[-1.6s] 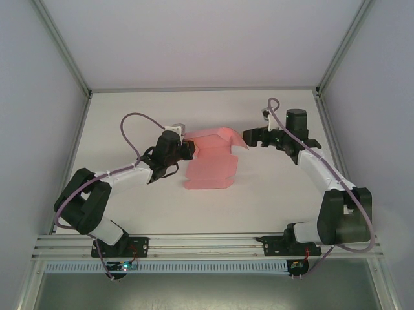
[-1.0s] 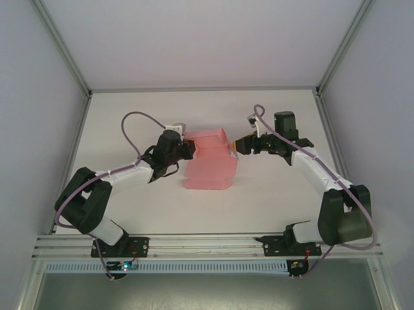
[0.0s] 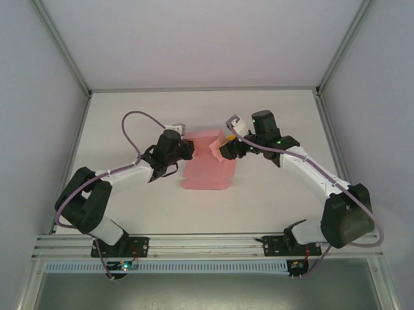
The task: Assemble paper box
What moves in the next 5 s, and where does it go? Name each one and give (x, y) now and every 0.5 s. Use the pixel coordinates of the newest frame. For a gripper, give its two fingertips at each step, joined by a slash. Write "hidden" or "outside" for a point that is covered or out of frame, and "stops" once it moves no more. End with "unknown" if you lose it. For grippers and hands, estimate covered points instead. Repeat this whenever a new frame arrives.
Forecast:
pink paper box: (209, 160) (210, 154) (212, 149) (215, 148) (216, 150) (215, 153) (211, 156) (198, 165) (184, 175) (192, 173) (199, 171)
robot's left gripper: (192, 142)/(194, 142) (190, 144)/(191, 144) (189, 141)/(190, 140) (189, 141)/(190, 140) (191, 144)/(192, 143) (190, 146)/(192, 146) (190, 145)/(191, 145) (191, 139)/(192, 140) (192, 149)/(192, 150) (197, 150)/(198, 158) (203, 137)/(207, 159)
robot's right gripper: (218, 147)/(227, 138) (219, 137)/(223, 134) (223, 125)/(224, 124) (225, 122)/(226, 122) (227, 125)/(227, 125) (221, 130)/(228, 126) (218, 129)/(240, 116) (253, 126)/(277, 123) (259, 137)/(283, 136) (261, 142)/(284, 141) (261, 143)/(284, 142)

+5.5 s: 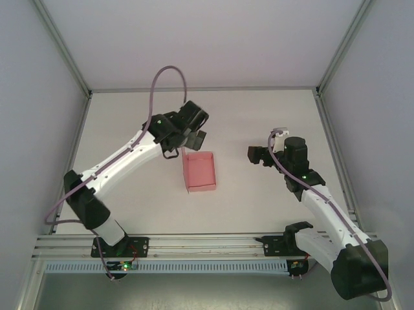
pink paper box: (199, 170) (200, 170) (202, 169) (205, 167) (206, 168) (208, 164) (211, 160) (213, 150) (213, 141) (215, 138) (211, 143)
robot's left gripper: (172, 125)/(197, 134) (183, 152)/(192, 153) (201, 151)/(201, 151) (213, 150)/(213, 150) (200, 133)/(200, 154) (185, 142)/(186, 154) (190, 144)/(191, 145) (196, 135)/(196, 136) (197, 128)/(198, 128) stops
robot's right gripper: (252, 146)/(273, 144) (251, 145)/(273, 144) (251, 145)/(272, 142) (241, 155)/(258, 144) (231, 159)/(245, 145) (226, 158)/(235, 147) (229, 154)/(231, 152) (234, 141)/(235, 140) (232, 129)/(233, 129) (229, 124)/(230, 124) (227, 127)/(228, 127)

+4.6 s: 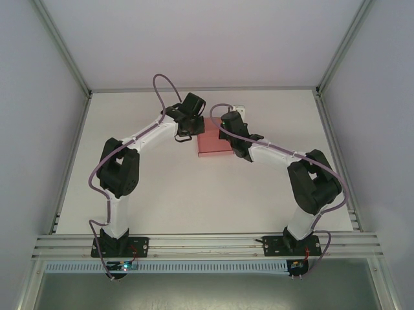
pink paper box: (215, 137) (210, 144) (206, 151) (205, 155) (205, 157) (205, 161) stops
robot's left gripper: (197, 127)/(198, 127) (198, 127)/(198, 127) (193, 139)/(194, 139) (190, 145)/(193, 146) (178, 145)/(190, 145) (162, 132)/(185, 128) (175, 146)/(193, 138) (187, 154)/(199, 146) (187, 154)/(196, 148) stops
robot's right gripper: (228, 123)/(229, 123) (227, 128)/(228, 128) (224, 144)/(224, 144) (223, 152)/(223, 152) (224, 153)/(224, 153) (224, 153)/(224, 153) (223, 153)/(223, 152) (222, 154)/(223, 154) (215, 165)/(225, 161) (215, 178)/(234, 162) (219, 145)/(239, 141)

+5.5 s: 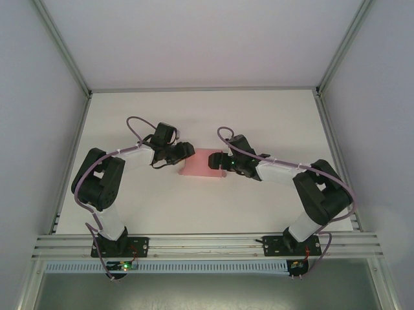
pink paper box: (203, 163) (203, 163) (204, 162) (205, 162) (206, 162) (206, 160) (206, 158) (211, 151) stops
robot's left gripper: (186, 155)/(194, 151) (186, 156)/(193, 153) (187, 155)/(190, 153) (189, 155)/(190, 154) (188, 155)/(188, 155) (188, 155)/(188, 154) (181, 149)/(193, 142) (190, 127)/(206, 144) (206, 144)/(212, 170) (203, 142)/(210, 164) (204, 147)/(207, 156)
robot's right gripper: (211, 159)/(228, 161) (213, 160)/(220, 162) (213, 157)/(221, 160) (219, 148)/(232, 153) (217, 155)/(229, 160) (212, 150)/(217, 155) (214, 149)/(218, 153) (220, 146)/(223, 151) (223, 142)/(226, 150) (223, 138)/(225, 147) (223, 138)/(226, 148)

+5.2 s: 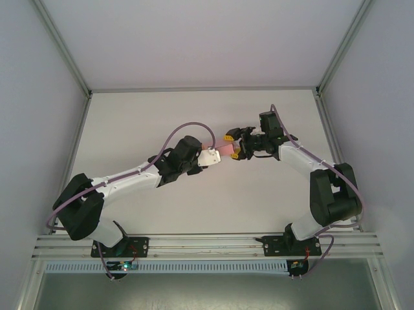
pink paper box: (214, 152) (213, 157) (211, 163) (207, 168) (205, 170) stops
robot's left gripper: (204, 147)/(208, 157) (202, 155)/(205, 164) (197, 161)/(198, 170) (194, 168)/(195, 177) (195, 167)/(196, 175) (194, 167)/(196, 175) (193, 166)/(194, 174) (193, 167)/(194, 175) (193, 166)/(194, 174) (193, 165)/(195, 173) (196, 151)/(201, 166)
robot's right gripper: (223, 138)/(226, 150) (241, 125)/(255, 138) (241, 134)/(258, 130) (222, 154)/(232, 147) (225, 161)/(230, 158) (224, 160)/(224, 160) (220, 159)/(220, 159) stops

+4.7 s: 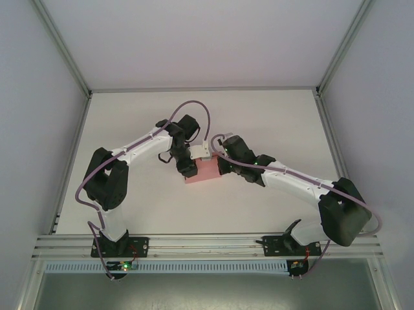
robot's left gripper: (193, 164)/(196, 173) (190, 145)/(199, 161) (174, 156)/(184, 163) (179, 161)/(180, 162) (181, 159)/(182, 159) (182, 159)/(183, 158) (182, 159)/(182, 159) (183, 159)/(183, 159) (184, 160)/(184, 160) (182, 161)/(183, 161) (177, 163)/(185, 164)
robot's right gripper: (220, 158)/(220, 158) (219, 158)/(220, 158) (219, 158)/(219, 158) (218, 159)/(219, 159) (218, 160)/(219, 160) (218, 160)/(219, 160) (218, 160)/(218, 160) (214, 164)/(222, 162) (210, 157)/(227, 155) (215, 153)/(228, 154) (215, 157)/(225, 160)

